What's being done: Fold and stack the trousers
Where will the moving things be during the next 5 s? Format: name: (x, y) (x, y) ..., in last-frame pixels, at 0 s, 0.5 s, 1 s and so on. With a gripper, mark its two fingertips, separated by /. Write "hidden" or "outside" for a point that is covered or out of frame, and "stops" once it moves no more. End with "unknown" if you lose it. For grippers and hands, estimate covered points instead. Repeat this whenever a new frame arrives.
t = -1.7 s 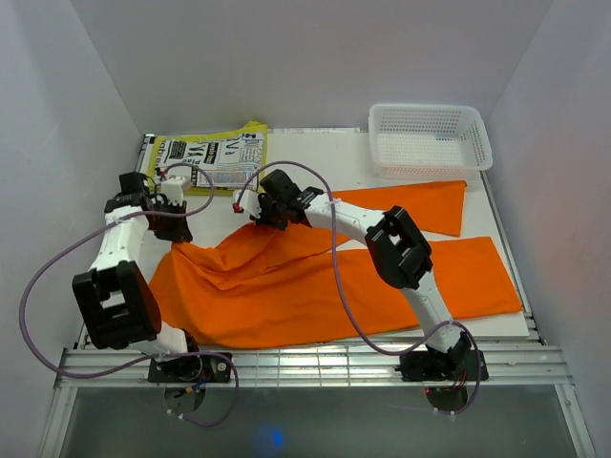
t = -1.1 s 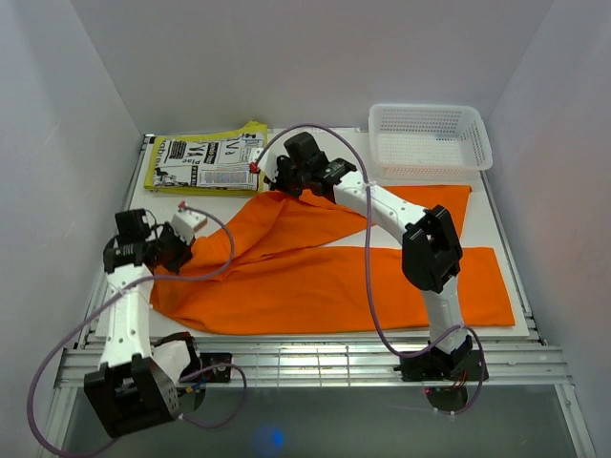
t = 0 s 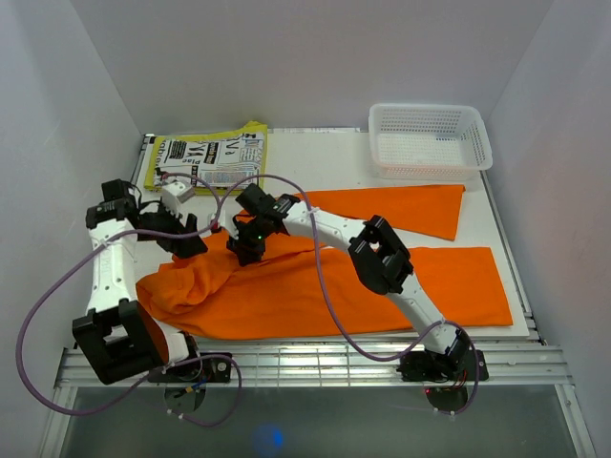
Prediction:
orange trousers: (330, 269) (339, 269) (347, 270) (348, 270) (346, 269) (343, 269) (344, 271) (349, 274) (352, 276) (352, 274) (333, 267)
robot's left gripper: (190, 235)/(207, 248) (183, 258)/(198, 262) (197, 260)/(208, 263) (213, 260)/(213, 261) (177, 235)/(191, 236) (170, 243)/(187, 243) (172, 225)/(185, 231) (178, 225)/(190, 234) (222, 245)/(231, 259) (232, 260)/(241, 271) (200, 209)/(200, 209)
robot's right gripper: (242, 263)/(242, 256) (260, 268)/(260, 268) (267, 266)/(267, 266) (269, 247)/(273, 231) (220, 239)/(226, 220) (219, 259)/(219, 259) (225, 213)/(226, 213) (258, 272)/(259, 271) (280, 298)/(281, 288) (302, 274)/(307, 261) (349, 277)/(353, 268)

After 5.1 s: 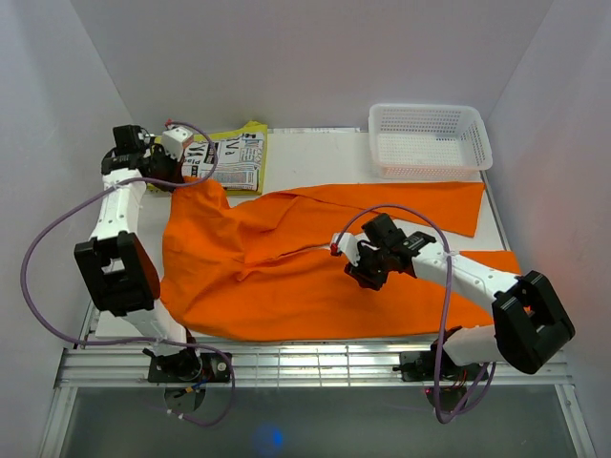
orange trousers: (327, 264) (327, 262) (324, 263) (310, 271) stops
robot's left gripper: (182, 182)/(182, 182) (130, 207)/(155, 213) (164, 282)/(170, 283) (123, 296)/(135, 297) (148, 233)/(167, 238) (160, 239)/(179, 241) (159, 238)/(178, 241) (161, 241)/(179, 244) (158, 240)/(178, 243) (164, 247)/(184, 250) (165, 249)/(185, 252)
robot's right gripper: (361, 285)/(364, 276) (380, 285)/(383, 277) (388, 294)/(391, 286) (384, 290)/(387, 282) (417, 218)/(422, 212) (435, 246)/(441, 237) (433, 245)/(445, 231) (429, 252)/(438, 241) (441, 240)/(441, 240) (462, 222)/(462, 222) (461, 218)/(461, 218)

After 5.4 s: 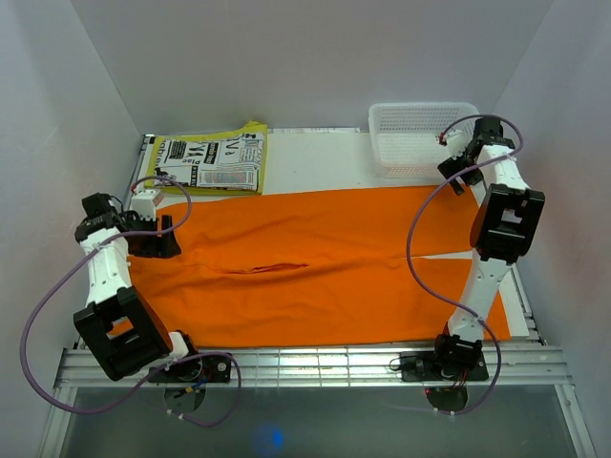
orange trousers: (317, 269) (317, 269) (317, 269) (318, 270) (319, 270) (324, 268) (329, 266) (330, 268) (328, 274) stops
robot's left gripper: (158, 248)/(180, 250) (161, 249)/(182, 250) (164, 264)/(183, 264) (154, 252)/(175, 254) (160, 286)/(180, 290) (152, 243)/(172, 246) (148, 211)/(166, 209) (144, 201)/(159, 206) (157, 209)/(166, 217) (161, 208)/(169, 216) (162, 211)/(170, 220)
robot's right gripper: (457, 193)/(479, 178) (450, 222)/(468, 209) (444, 253)/(456, 247) (463, 249)/(479, 238) (461, 308)/(473, 298) (463, 258)/(476, 248) (453, 229)/(464, 221) (454, 245)/(462, 236) (453, 267)/(464, 254) (472, 205)/(488, 187) (477, 207)/(493, 192)

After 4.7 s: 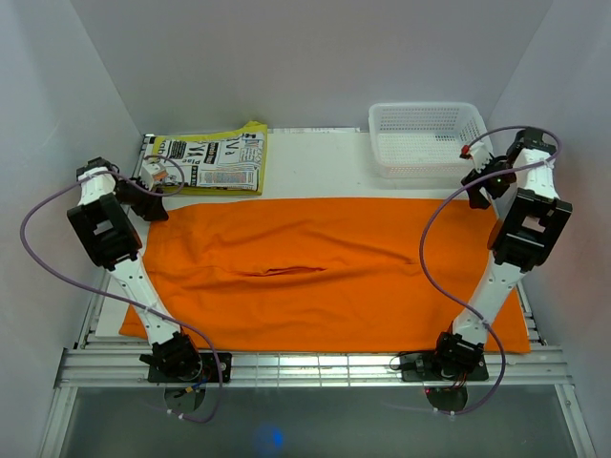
orange trousers: (327, 277) (327, 277) (327, 277) (329, 273) (331, 267) (333, 262) (330, 265) (327, 288) (331, 282) (328, 281) (324, 289)
robot's left gripper: (162, 209)/(170, 217) (161, 211)/(170, 221) (161, 212)/(169, 221) (160, 205)/(167, 214) (168, 216)/(169, 218) (162, 194)/(162, 194) (133, 198)/(133, 198) (158, 281)/(158, 281) (146, 252)/(146, 252) (129, 232)/(129, 232) (137, 278)/(140, 280)
robot's right gripper: (472, 207)/(486, 190) (468, 212)/(483, 197) (469, 209)/(469, 208) (470, 212)/(470, 212) (472, 208)/(473, 208) (483, 175)/(483, 175) (510, 211)/(510, 211) (483, 306)/(483, 306) (497, 257)/(497, 257) (512, 267)/(512, 267) (489, 319)/(489, 318)

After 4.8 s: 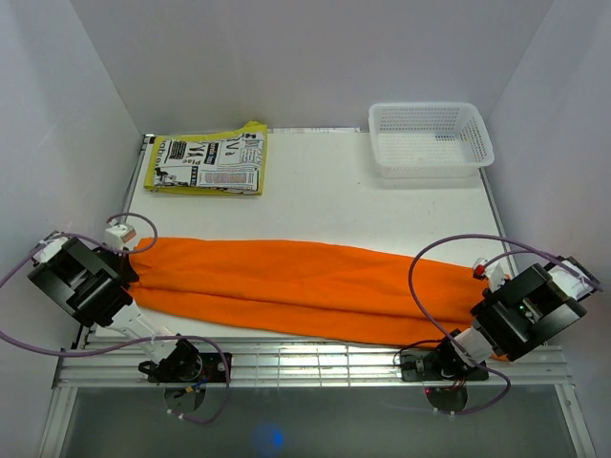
robot's left gripper: (138, 276)/(138, 276) (131, 273)/(143, 282) (105, 244)/(125, 263) (189, 243)/(198, 257) (208, 265)/(215, 279) (206, 279)/(209, 294) (221, 265)/(224, 281) (243, 284)/(245, 297) (244, 309)/(243, 318) (263, 282)/(263, 285) (268, 284)/(268, 285)
robot's right gripper: (489, 316)/(489, 316) (497, 304)/(503, 294) (529, 267)/(546, 240) (443, 272)/(448, 260) (440, 294)/(442, 288) (447, 314)/(447, 309) (449, 328)/(449, 327) (444, 278)/(444, 274) (422, 272)/(423, 270) (411, 275)/(411, 275) (402, 269)/(402, 269)

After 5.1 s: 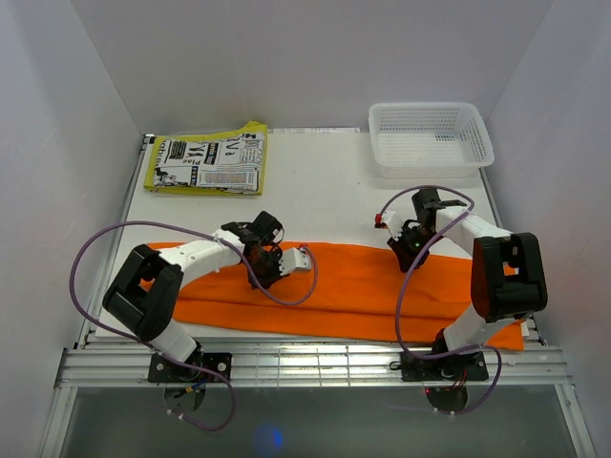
orange trousers: (324, 291) (324, 292) (324, 292) (325, 288) (330, 263) stops
robot's left gripper: (268, 287)/(268, 288) (259, 314)/(259, 316) (260, 297)/(260, 307) (202, 279)/(209, 283) (214, 258)/(224, 261) (164, 253)/(180, 255) (158, 273)/(167, 285) (153, 281)/(156, 286) (153, 277)/(156, 285) (158, 291)/(158, 291) (152, 272)/(152, 272)
robot's right gripper: (403, 270)/(403, 270) (404, 270)/(404, 270) (409, 280)/(409, 280) (426, 300)/(426, 300) (429, 263)/(429, 263) (382, 249)/(385, 238) (363, 288)/(363, 277) (369, 295)/(370, 287) (366, 292)/(368, 285) (359, 285)/(361, 277) (360, 284)/(362, 279)

